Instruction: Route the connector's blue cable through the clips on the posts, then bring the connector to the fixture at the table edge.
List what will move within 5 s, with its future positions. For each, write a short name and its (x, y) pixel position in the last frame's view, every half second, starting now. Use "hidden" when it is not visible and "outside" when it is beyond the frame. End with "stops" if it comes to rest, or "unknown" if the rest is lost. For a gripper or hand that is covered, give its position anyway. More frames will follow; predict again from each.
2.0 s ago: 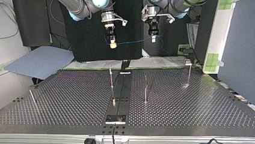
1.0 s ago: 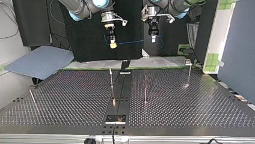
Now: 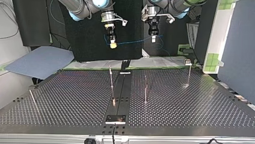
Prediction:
blue cable with connector: (141, 41) (141, 41) (141, 41) (141, 41) (141, 41) (142, 38) (143, 36) (143, 38) (143, 42) (143, 45) (141, 51)
robot's left gripper: (154, 42) (154, 42) (154, 42) (154, 42) (154, 42) (156, 39) (157, 38) (158, 39) (157, 43) (157, 51) (160, 53)
robot's right gripper: (114, 46) (114, 46) (114, 46) (114, 46) (114, 46) (114, 44) (114, 40) (114, 38) (115, 40) (117, 45) (114, 56)

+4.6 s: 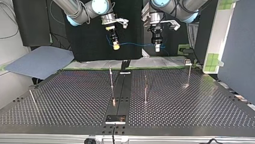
blue cable with connector: (143, 45) (141, 53) (138, 60) (138, 66) (137, 70) (137, 72) (138, 75) stops
robot's left gripper: (158, 51) (160, 53) (159, 63) (160, 72) (160, 75) (161, 77) (161, 82) (163, 85) (164, 86) (164, 89) (165, 90)
robot's right gripper: (117, 47) (112, 58) (106, 65) (104, 69) (101, 74) (102, 76) (102, 77) (102, 77) (102, 77) (99, 79) (97, 80)

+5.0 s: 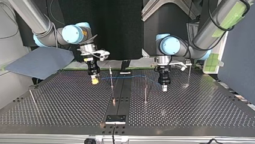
blue cable with connector: (138, 76) (137, 76) (135, 81) (135, 82) (136, 82) stops
robot's left gripper: (165, 90) (163, 92) (160, 95) (162, 97) (163, 97) (163, 97) (163, 97) (164, 95) (161, 94) (161, 90) (157, 85)
robot's right gripper: (97, 80) (95, 81) (92, 84) (90, 89) (91, 93) (92, 94) (92, 93) (92, 93) (93, 93) stops

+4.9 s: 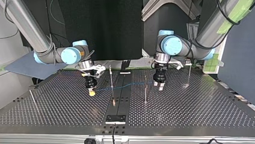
robot's left gripper: (158, 87) (154, 73) (155, 68) (154, 67) (150, 67) (148, 70) (151, 71) (146, 71) (140, 73) (142, 75) (143, 73)

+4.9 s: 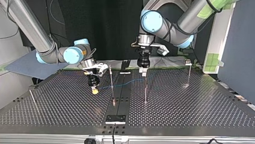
robot's left gripper: (143, 74) (141, 73) (140, 74) (138, 77) (136, 80) (139, 84) (139, 85) (138, 88) (136, 87) (134, 88) (133, 85)

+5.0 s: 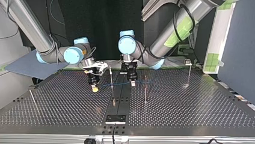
blue cable with connector: (137, 81) (137, 76) (137, 72) (137, 68) (137, 67) (136, 66) (135, 65) (135, 64) (134, 65) (133, 66) (132, 67)
robot's left gripper: (133, 85) (133, 77) (131, 70) (130, 68) (129, 67) (128, 65) (128, 65) (128, 66) (127, 66) (126, 67) (124, 69)
robot's right gripper: (97, 88) (95, 82) (95, 76) (94, 73) (94, 67) (93, 66) (91, 67) (89, 69) (87, 69) (85, 70) (84, 71)

